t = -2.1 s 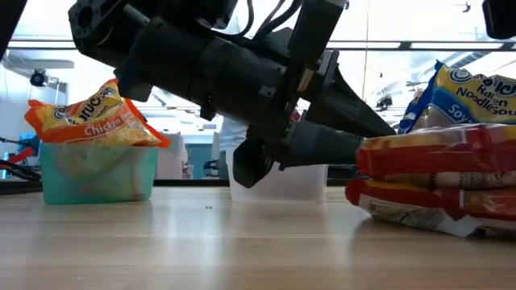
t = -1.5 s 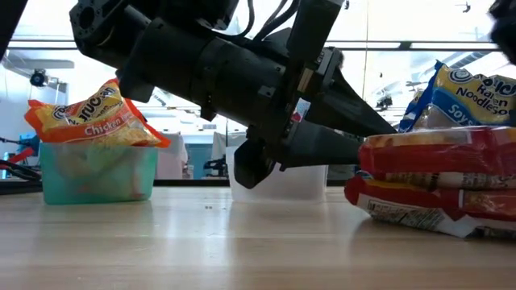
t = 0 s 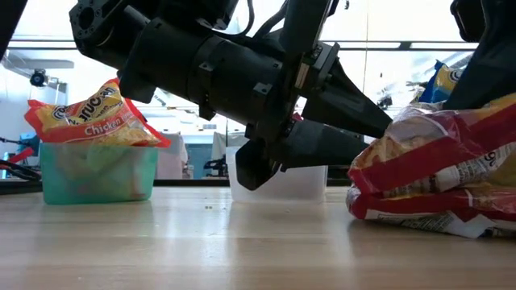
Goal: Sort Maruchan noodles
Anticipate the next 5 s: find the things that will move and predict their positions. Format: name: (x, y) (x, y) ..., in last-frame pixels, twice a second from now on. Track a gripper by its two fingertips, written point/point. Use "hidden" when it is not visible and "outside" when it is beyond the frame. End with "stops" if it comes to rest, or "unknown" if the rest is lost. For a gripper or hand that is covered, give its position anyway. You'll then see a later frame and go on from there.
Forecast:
dark red beef ramen packet: (442, 148) (442, 166) (438, 100) (379, 36) (338, 60) (304, 82) (301, 99) (296, 118) (292, 135) (290, 143) (289, 145)
robot's left gripper: (384, 153)/(400, 134) (385, 122)/(400, 102) (330, 155)/(343, 142) (304, 145)/(314, 130) (273, 112)/(275, 83) (243, 94)/(242, 68) (244, 97)/(243, 74) (243, 100)/(243, 78) (240, 108)/(240, 89) stops
robot's right gripper: (452, 111)/(464, 131) (487, 128)/(488, 132) (479, 53)/(479, 53) (387, 22)/(387, 22) (335, 42)/(335, 42) (317, 67)/(317, 67) (318, 85)/(318, 85) (314, 110)/(314, 110) (309, 118)/(309, 118) (307, 121)/(306, 119) (315, 98)/(316, 94)

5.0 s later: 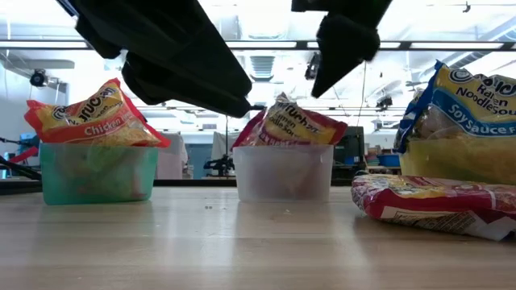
dark red beef ramen packet: (440, 205) (440, 205) (440, 205) (440, 205) (440, 205) (440, 204) (433, 203) (423, 201) (414, 201) (405, 201) (401, 201)
robot's left gripper: (242, 108)/(242, 91) (274, 119)/(283, 109) (308, 137)/(324, 123) (311, 137)/(327, 121) (310, 155)/(339, 127) (335, 181)/(368, 151) (334, 189)/(364, 162) (332, 198)/(364, 169) (314, 227)/(347, 200) (327, 215)/(360, 186) (342, 205)/(345, 202)
robot's right gripper: (315, 98)/(316, 94) (350, 77)/(357, 82) (442, 104)/(444, 112) (501, 172)/(495, 170) (501, 176)/(490, 178) outside outside (496, 215)/(489, 208) (480, 215)/(474, 210) (458, 215)/(452, 210) (469, 206)/(459, 201)

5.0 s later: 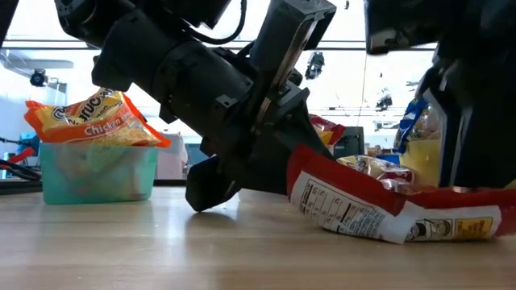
dark red beef ramen packet: (289, 145) (289, 145) (289, 145) (288, 147) (288, 151) (288, 155) (286, 160) stops
dark red beef ramen packet: (401, 201) (391, 183) (336, 107) (301, 74) (297, 90) (293, 106) (290, 119) (288, 120) (289, 117) (287, 120) (281, 126)
robot's left gripper: (342, 205)/(345, 202) (341, 193)/(342, 192) (313, 74)/(314, 73) (280, 13)/(280, 12) (273, 72)/(273, 73) (275, 80)/(275, 80) (273, 105)/(273, 106) (269, 105)/(270, 106) (282, 91)/(282, 91) (271, 103)/(273, 107) (261, 118)/(266, 127)
robot's right gripper: (469, 206)/(459, 201) (499, 68)/(471, 91) (508, 65)/(478, 83) (509, 72)/(481, 88) (505, 73)/(478, 88) (500, 89)/(476, 100) (502, 93)/(478, 103) (503, 93)/(479, 103) (504, 93)/(480, 103) (514, 90)/(488, 101) outside/(490, 100)

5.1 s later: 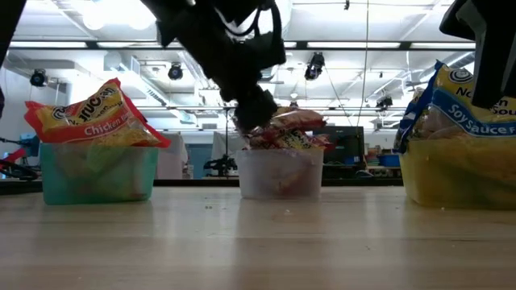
robot's left gripper: (265, 112)/(271, 121) (258, 76)/(265, 84) (195, 26)/(199, 20) (162, 10)/outside (157, 35)/(158, 22) stops
robot's right gripper: outside/(490, 100) (512, 84)/(484, 92) (457, 83)/(440, 83) (435, 7)/(417, 26) outside/(444, 14) outside outside outside outside outside outside

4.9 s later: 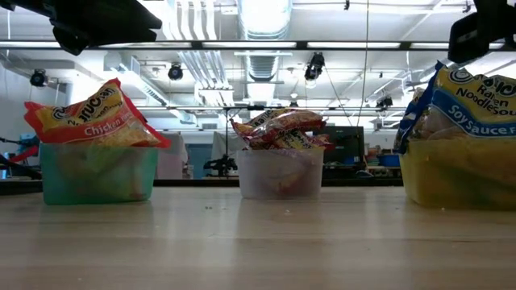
robot's left gripper: (156, 35)/(160, 23) (157, 38)/(162, 28) (148, 78)/(148, 71) (154, 96)/(155, 92) (137, 78)/(135, 66) (110, 14)/outside (102, 18)/outside (97, 22)/(77, 3) (99, 32)/(78, 15) (100, 42)/(80, 26) (101, 48)/(80, 33)
robot's right gripper: outside outside/(475, 4) outside/(475, 6) outside/(475, 7) stops

